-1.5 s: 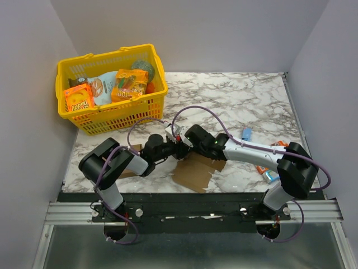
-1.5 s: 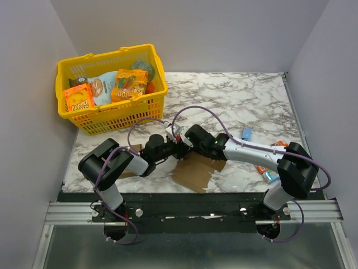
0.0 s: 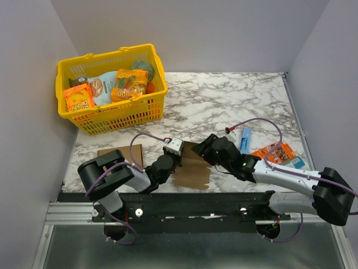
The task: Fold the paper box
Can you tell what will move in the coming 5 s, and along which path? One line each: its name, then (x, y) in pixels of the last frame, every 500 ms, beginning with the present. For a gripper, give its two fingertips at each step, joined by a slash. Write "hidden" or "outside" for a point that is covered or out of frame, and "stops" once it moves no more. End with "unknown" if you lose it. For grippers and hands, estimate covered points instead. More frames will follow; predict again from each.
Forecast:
brown cardboard box with flaps: (192, 165) (192, 165) (192, 165) (196, 162) (204, 155) (205, 154) (203, 149) (204, 149) stops
robot's left gripper: (183, 146)/(183, 146) (182, 146)/(182, 146) (181, 147)/(181, 147) (182, 147)/(182, 147) (179, 147)/(191, 153) (177, 145)/(190, 153) (168, 143)/(178, 148) (177, 147)/(185, 151) (188, 147)/(193, 151) (187, 148)/(195, 154) (183, 151)/(192, 156)
robot's right gripper: (193, 147)/(200, 153) (193, 136)/(198, 143) (192, 137)/(196, 144) (195, 141)/(196, 142) (194, 140)/(194, 140) (194, 141)/(194, 141) (194, 136)/(194, 136) stops

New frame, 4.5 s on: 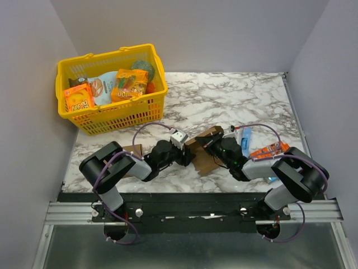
brown cardboard box with flaps: (206, 150) (206, 151) (205, 150) (206, 152) (208, 150) (208, 150) (208, 150) (206, 150) (202, 151) (199, 148) (194, 148)
robot's left gripper: (187, 148)/(195, 154) (182, 151)/(192, 156) (176, 147)/(185, 152) (179, 150)/(185, 153) (187, 146)/(191, 149) (190, 147)/(194, 150) (190, 145)/(193, 147) (189, 142)/(190, 143) (187, 139)/(187, 139) (184, 136)/(184, 137) (179, 135)/(179, 135)
robot's right gripper: (196, 138)/(196, 138) (196, 138)/(196, 138) (197, 138)/(197, 138) (198, 139)/(198, 139) (198, 138)/(198, 138) (198, 138)/(198, 138) (199, 138)/(199, 138) (199, 138)/(199, 138) (199, 139)/(199, 139) (199, 141)/(199, 141) (201, 141)/(203, 144)

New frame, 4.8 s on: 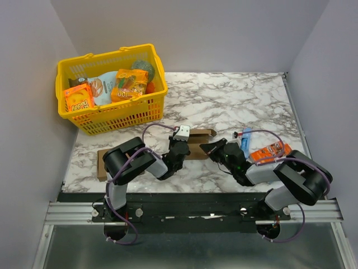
brown cardboard box with flaps: (196, 144) (189, 155) (187, 159) (187, 159) (187, 160) (186, 160) (186, 158) (185, 156) stops
robot's left gripper: (178, 134)/(178, 134) (176, 142)/(176, 142) (177, 145)/(177, 145) (177, 145)/(177, 145) (176, 146)/(176, 146) (175, 147)/(175, 147) (173, 148)/(173, 148) (172, 149)/(172, 149) (172, 144)/(172, 144) stops
robot's right gripper: (201, 145)/(201, 145) (204, 131)/(212, 135) (202, 149)/(207, 152) (201, 149)/(205, 152) (201, 148)/(206, 150) (198, 147)/(202, 149) (197, 144)/(199, 146) (196, 144)/(196, 144) (196, 141)/(199, 144) (201, 151)/(204, 153) (202, 153)/(207, 155)

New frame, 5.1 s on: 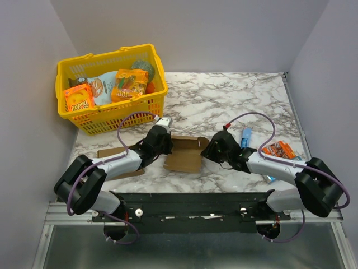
robot's right gripper: (202, 153)/(207, 155) (202, 150)/(207, 152) (198, 151)/(202, 152) (199, 151)/(203, 152) (198, 152)/(201, 152) (196, 150)/(197, 150) (194, 152)/(194, 152) (193, 153)/(198, 154) (207, 147)/(214, 148) (213, 145)/(217, 146) (198, 148)/(202, 148)

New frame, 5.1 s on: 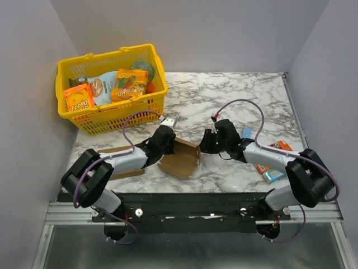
brown cardboard box with flaps: (181, 158) (184, 163) (184, 166) (184, 166) (183, 166) (184, 163) (185, 161) (189, 158) (191, 157) stops
robot's left gripper: (173, 145)/(173, 145) (178, 149)/(178, 149) (178, 152)/(178, 152) (179, 152)/(179, 152) (179, 151)/(179, 151) (176, 152)/(176, 152) (174, 151)/(174, 151) (174, 151)/(174, 151) (176, 152)/(176, 152) (178, 154)/(178, 154) (175, 150)/(175, 150)
robot's right gripper: (197, 149)/(201, 149) (203, 158)/(207, 158) (209, 162)/(213, 162) (206, 167)/(209, 166) (203, 166)/(206, 164) (197, 164)/(200, 162) (196, 154)/(200, 153) (198, 149)/(202, 148) (199, 146)/(203, 145) (202, 145)/(204, 145) (202, 143)/(204, 143)

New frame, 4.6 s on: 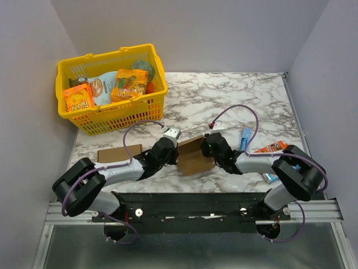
brown cardboard box with flaps: (194, 156) (193, 154) (193, 154) (191, 156) (188, 160) (187, 162) (187, 165) (186, 166) (188, 166) stops
robot's left gripper: (178, 153)/(178, 153) (175, 150)/(175, 150) (175, 149)/(175, 149) (178, 149)/(178, 149) (174, 150)/(174, 150) (176, 151)/(176, 151) (177, 154)/(177, 154) (177, 155)/(177, 155) (178, 157)/(179, 157) (173, 136)/(186, 142) (147, 138)/(162, 139)
robot's right gripper: (202, 144)/(204, 144) (202, 143)/(204, 143) (203, 143)/(205, 143) (206, 146)/(208, 146) (204, 149)/(213, 148) (202, 145)/(213, 141) (198, 148)/(206, 143) (194, 157)/(202, 152) (198, 156)/(201, 155) (198, 163)/(206, 159) (202, 153)/(211, 152)

